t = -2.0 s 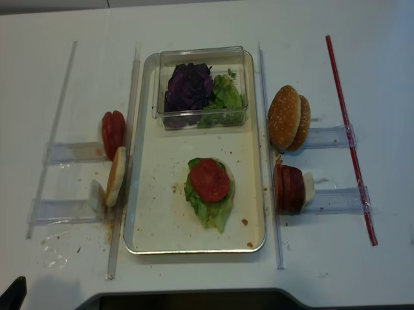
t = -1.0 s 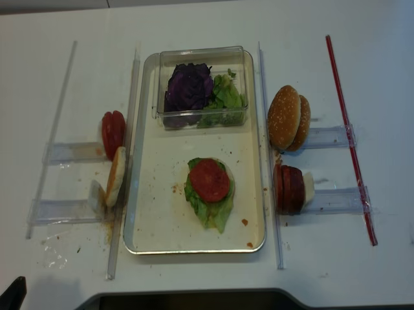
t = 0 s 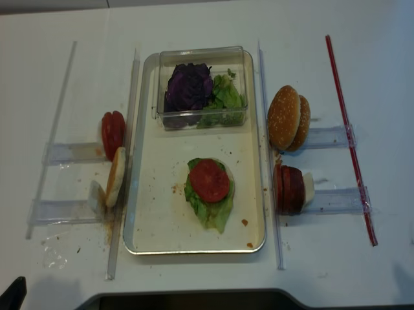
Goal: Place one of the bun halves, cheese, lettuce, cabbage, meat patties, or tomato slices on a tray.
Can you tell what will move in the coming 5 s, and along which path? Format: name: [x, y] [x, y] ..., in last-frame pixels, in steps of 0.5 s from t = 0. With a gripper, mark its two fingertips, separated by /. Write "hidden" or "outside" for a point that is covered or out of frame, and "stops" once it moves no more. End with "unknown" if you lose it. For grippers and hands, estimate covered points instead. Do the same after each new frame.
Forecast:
right gripper: outside outside [367, 174]/[413, 184] [318, 171]/[381, 176] [267, 186]/[327, 183] [250, 184]/[307, 179] [249, 180]/[295, 176] [252, 187]/[292, 183] [254, 188]/[289, 185] [252, 184]/[286, 181] [251, 183]/[285, 180]

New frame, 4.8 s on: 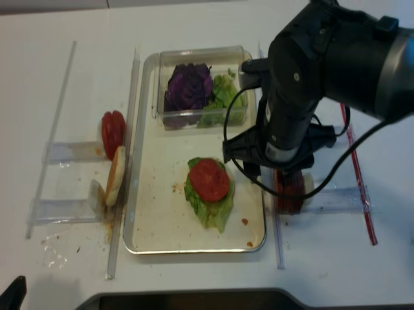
round pink meat slice: [279, 189] [279, 189] [279, 189] [279, 189] [279, 189] [279, 190] [280, 191] [272, 179] [262, 165] [250, 173] [233, 175]
right gripper: [252, 182]/[285, 179] [251, 183]/[284, 181] [252, 185]/[283, 182] [260, 186]/[283, 184] [269, 186]/[282, 185] [273, 187]/[282, 187] [276, 187]/[283, 186] [271, 172]/[277, 172] [261, 159]/[268, 160] [249, 167]/[256, 167] [232, 169]/[240, 169]

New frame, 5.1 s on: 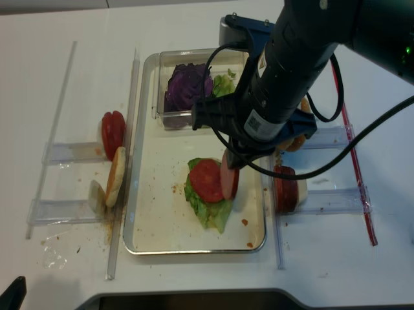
round pink meat slice: [230, 174] [214, 179] [198, 187] [194, 182] [191, 177] [192, 179] [194, 181] [198, 179] [203, 178] [207, 180] [210, 180]
right gripper: [230, 169]/[237, 169] [214, 172]/[221, 173] [199, 179]/[206, 180] [194, 174]/[201, 175] [191, 170]/[198, 170] [192, 172]/[199, 172] [193, 174]/[200, 174] [198, 171]/[205, 172] [207, 173]/[214, 173] [213, 176]/[220, 176] [214, 179]/[231, 179]

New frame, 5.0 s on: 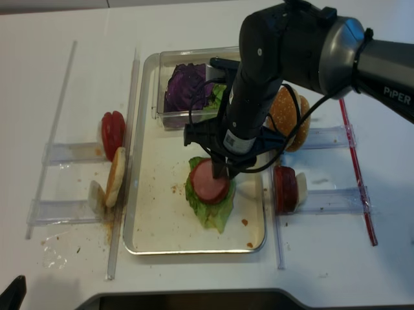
right gripper: [214, 179]/[231, 179] [214, 185]/[246, 184] [210, 149]/[245, 146] [204, 138]/[239, 134] [213, 122]/[248, 119] [238, 84]/[275, 85] [264, 67]/[301, 67] [305, 63]/[344, 64] [367, 81]/[399, 85] [398, 99]/[413, 104] [402, 111]/[413, 116]

